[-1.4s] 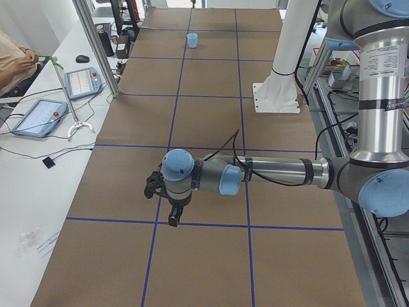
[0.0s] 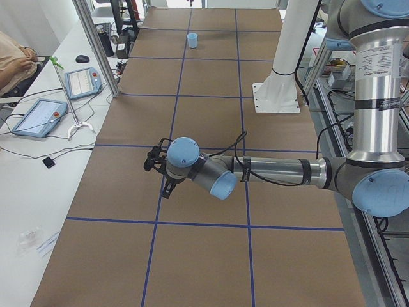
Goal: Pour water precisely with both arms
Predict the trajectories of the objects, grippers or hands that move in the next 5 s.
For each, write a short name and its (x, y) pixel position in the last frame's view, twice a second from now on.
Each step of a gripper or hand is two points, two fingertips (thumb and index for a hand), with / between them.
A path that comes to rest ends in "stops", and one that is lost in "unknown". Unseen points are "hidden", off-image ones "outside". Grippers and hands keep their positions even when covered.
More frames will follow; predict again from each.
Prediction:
light green bowl: hidden hidden hidden hidden (213, 164) (208, 146) (200, 120) (192, 95) (192, 91) stops
robot's left gripper: (169, 191)/(179, 171) (184, 186)/(190, 167) (199, 186)/(204, 169) (204, 182)/(209, 167) (208, 172)/(208, 170) (206, 153)/(206, 152) (194, 117)/(194, 117) (190, 98)/(190, 98) (192, 97)/(192, 97) (191, 98)/(193, 91) (184, 99)/(188, 88)

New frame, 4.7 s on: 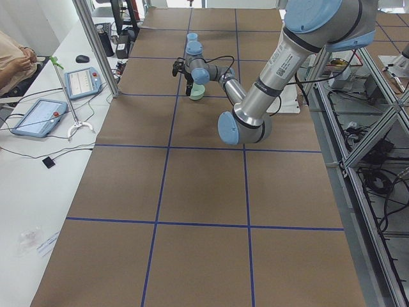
robot's left gripper: (188, 95)/(190, 84) (178, 112)/(184, 100) (160, 148)/(172, 134) (146, 199)/(163, 181) (152, 221)/(168, 200) (152, 220)/(168, 200) (152, 219)/(168, 199) (152, 220)/(168, 199) (152, 220)/(168, 199) (152, 220)/(168, 199) (155, 221)/(170, 200)
robot's right gripper: (192, 9)/(189, 4) (190, 8)/(190, 3) (192, 16)/(194, 11) (193, 31)/(197, 24) (195, 42)/(201, 35) (194, 47)/(200, 40) (193, 47)/(200, 40) (192, 45)/(199, 39) (190, 43)/(197, 37) (189, 44)/(196, 38) (187, 41)/(193, 36)

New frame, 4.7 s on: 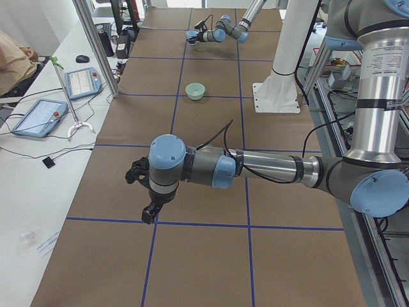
light blue cup: (192, 38) (188, 38) (183, 38) (183, 42) (187, 50) (192, 58) (195, 63) (197, 67) (198, 70) (199, 72) (200, 73)
human hand on the left: outside outside outside (17, 36)/(25, 32) (10, 31)/(16, 26) (4, 26)/(7, 20) (0, 23)/(3, 17) (0, 23)/(3, 17) (0, 28)/(3, 23) (0, 27)/(2, 21) outside
human hand on the right: outside outside outside (20, 36)/(27, 32) (13, 31)/(18, 25) (6, 25)/(9, 18) (3, 23)/(4, 16) (2, 23)/(4, 16) (3, 29)/(4, 24) (3, 29)/(6, 24) outside
robot's left gripper: (152, 220)/(168, 199) (162, 225)/(173, 202) (175, 234)/(181, 209) (175, 232)/(180, 207) (174, 231)/(180, 206) (174, 231)/(180, 206) (175, 232)/(180, 207) (176, 233)/(181, 208) (177, 234)/(182, 209) stops
robot's right gripper: (189, 42)/(195, 38) (185, 40)/(190, 35) (180, 42)/(184, 36) (180, 49)/(180, 43) (186, 58)/(182, 52) (195, 67)/(188, 63) (199, 74)/(190, 71) (202, 78)/(193, 75) (205, 78)/(196, 75) (208, 81)/(199, 77) (208, 80)/(200, 77)

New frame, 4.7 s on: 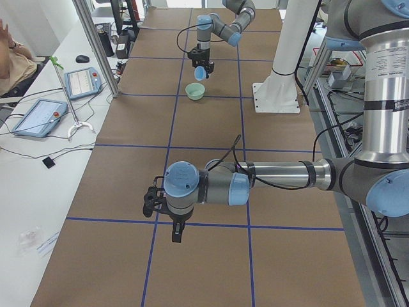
light blue cup: (200, 73) (200, 73) (200, 73) (200, 72) (200, 72) (199, 73) (199, 73) (195, 70) (192, 66) (188, 58) (187, 49)
robot's right gripper: (208, 80)/(199, 77) (208, 80)/(200, 76) (207, 81)/(199, 77) (208, 79)/(200, 75) (208, 78)/(200, 73) (206, 78)/(198, 72) (207, 79)/(199, 72) (206, 78)/(198, 71) (200, 74)/(192, 67) (193, 66)/(187, 60) (189, 57)/(185, 52)

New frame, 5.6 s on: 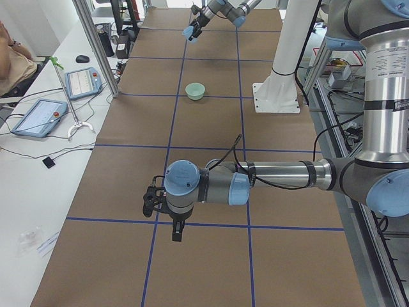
light blue cup: (190, 35) (192, 34) (194, 37) (197, 44) stops
robot's left gripper: (178, 235)/(181, 210) (178, 235)/(181, 210) (178, 235)/(181, 210) (178, 235)/(181, 210) (177, 234)/(181, 209) (177, 234)/(180, 209) (176, 233)/(180, 208) (170, 223)/(174, 199) (167, 184)/(169, 163) (166, 147)/(168, 130) (166, 129)/(169, 114)
robot's right gripper: (190, 43)/(188, 37) (191, 39)/(191, 33) (194, 45)/(195, 40) (195, 51)/(196, 46) (195, 53)/(196, 46) (194, 51)/(195, 43) (193, 45)/(194, 38) (188, 41)/(188, 34) (182, 34)/(182, 27) (182, 22)/(180, 15) (186, 10)/(183, 4)

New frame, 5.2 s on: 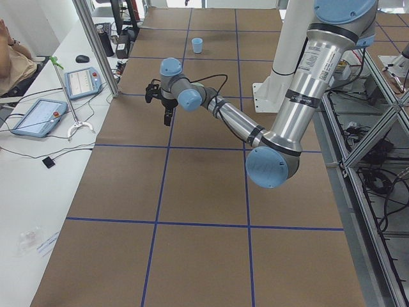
light green bowl: hidden hidden hidden (195, 91) (195, 91) (194, 89) (191, 101) (186, 125) (181, 146) (181, 159) (181, 172)
human hand on the left: (0, 27)/(2, 21) outside outside outside (3, 28)/(7, 23) (2, 28)/(6, 24) (3, 29)/(7, 25) (5, 30)/(10, 25) (6, 30)/(12, 25) (4, 31)/(10, 27) (2, 33)/(8, 28)
human hand on the right: outside outside outside outside (4, 27)/(3, 21) (4, 28)/(3, 22) (5, 28)/(5, 23) (8, 29)/(10, 23) (10, 29)/(13, 24) (10, 31)/(14, 26) (9, 33)/(14, 29)
robot's left gripper: (170, 124)/(174, 110) (182, 112)/(184, 100) (188, 105)/(187, 93) (193, 103)/(192, 92) (196, 101)/(195, 97) (195, 96)/(195, 95) (188, 100)/(188, 99) (181, 127)/(181, 127) (177, 157)/(177, 157) (176, 171)/(177, 171) (176, 178)/(176, 177)
robot's right gripper: (189, 9)/(186, 4) (195, 12)/(192, 7) (197, 12)/(195, 7) stops

